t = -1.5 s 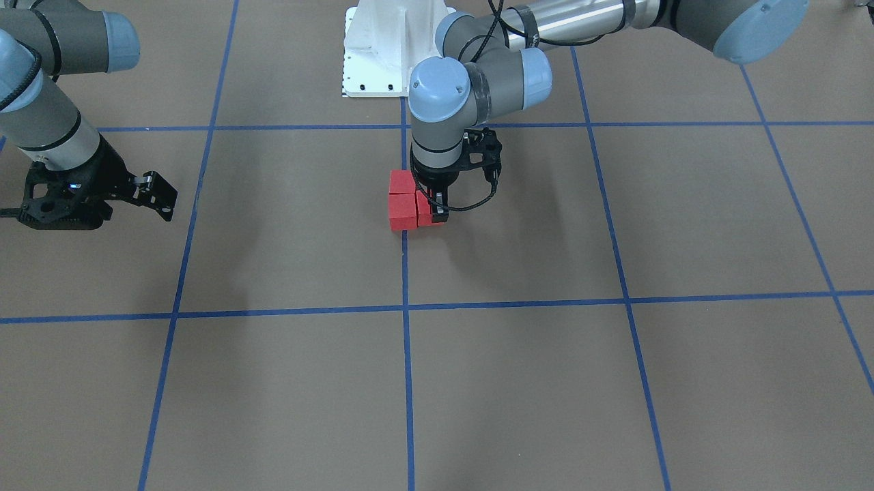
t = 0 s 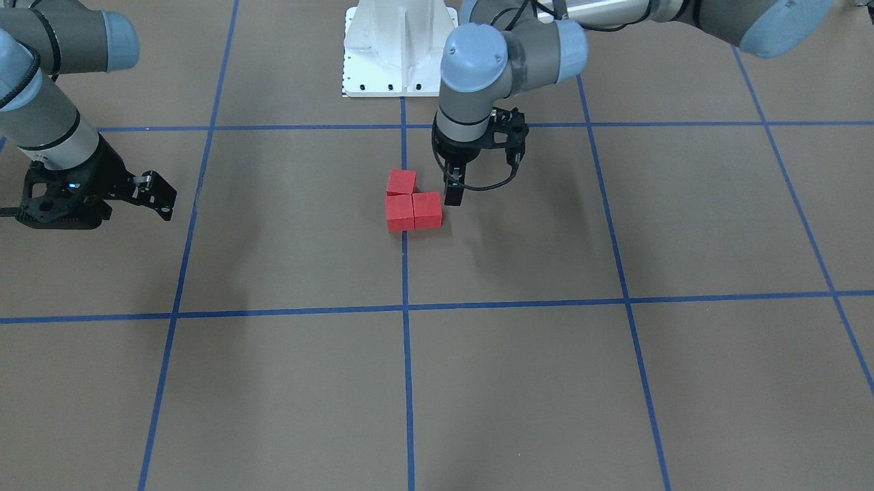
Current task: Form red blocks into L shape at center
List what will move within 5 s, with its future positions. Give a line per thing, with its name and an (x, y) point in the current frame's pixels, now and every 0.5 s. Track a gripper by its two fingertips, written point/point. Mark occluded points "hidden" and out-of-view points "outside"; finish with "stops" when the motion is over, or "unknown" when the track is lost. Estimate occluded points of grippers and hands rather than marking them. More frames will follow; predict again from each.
robot's left gripper: (451, 164)/(448, 204) (536, 123)/(525, 160) (648, 125)/(625, 154) (792, 140)/(756, 157) outside/(838, 147) outside outside/(872, 140) outside outside stops
robot's right gripper: (168, 217)/(112, 217) (145, 220)/(88, 218) (65, 219)/(5, 217) outside outside outside outside outside outside outside outside

